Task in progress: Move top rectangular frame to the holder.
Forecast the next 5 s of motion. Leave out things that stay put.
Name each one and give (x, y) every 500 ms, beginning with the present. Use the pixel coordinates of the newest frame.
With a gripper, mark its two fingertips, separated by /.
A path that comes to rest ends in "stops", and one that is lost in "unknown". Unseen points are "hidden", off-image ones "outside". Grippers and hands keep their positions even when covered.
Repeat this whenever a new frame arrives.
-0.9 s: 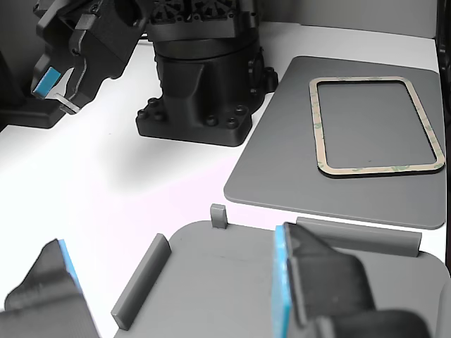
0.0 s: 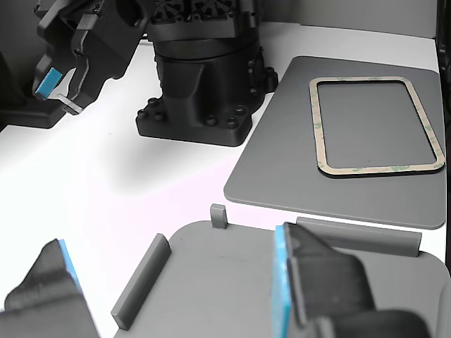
rectangular frame with beige tape: (371, 123) (371, 123) (371, 123) (371, 123) (371, 123) (371, 123) (371, 123) (371, 122) (371, 122) (370, 121) (406, 111)
left gripper: (39, 97)/(71, 113) (27, 72)/(65, 86) (184, 73)/(222, 77) (351, 88)/(383, 81) (383, 128)/(396, 115) (415, 168)/(408, 149) (411, 175)/(403, 154) (408, 180)/(400, 159) (407, 179)/(402, 165) (407, 177)/(405, 170) (411, 160)/(413, 153)

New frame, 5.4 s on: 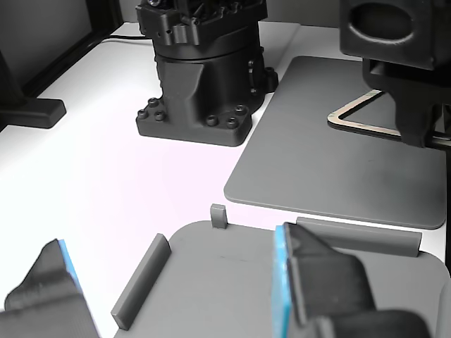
rectangular frame with beige tape: (435, 104) (377, 162) (318, 221) (283, 262) (283, 279) (285, 290) (288, 295) (288, 297) (289, 300) (291, 305) (292, 306)
left gripper: (415, 146)/(421, 139) (297, 178)/(307, 176) (180, 210)/(194, 213) (109, 238)/(125, 244) (108, 260)/(125, 266) (116, 274)/(132, 281) (124, 282)/(140, 289) (125, 285)/(141, 292) (119, 285)/(143, 294) (103, 279)/(148, 296) (48, 234)/(100, 260)

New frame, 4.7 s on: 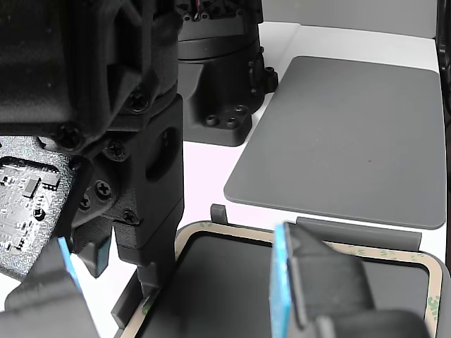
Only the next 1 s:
left gripper: (97, 277)/(149, 297) (16, 206)/(67, 236) outside

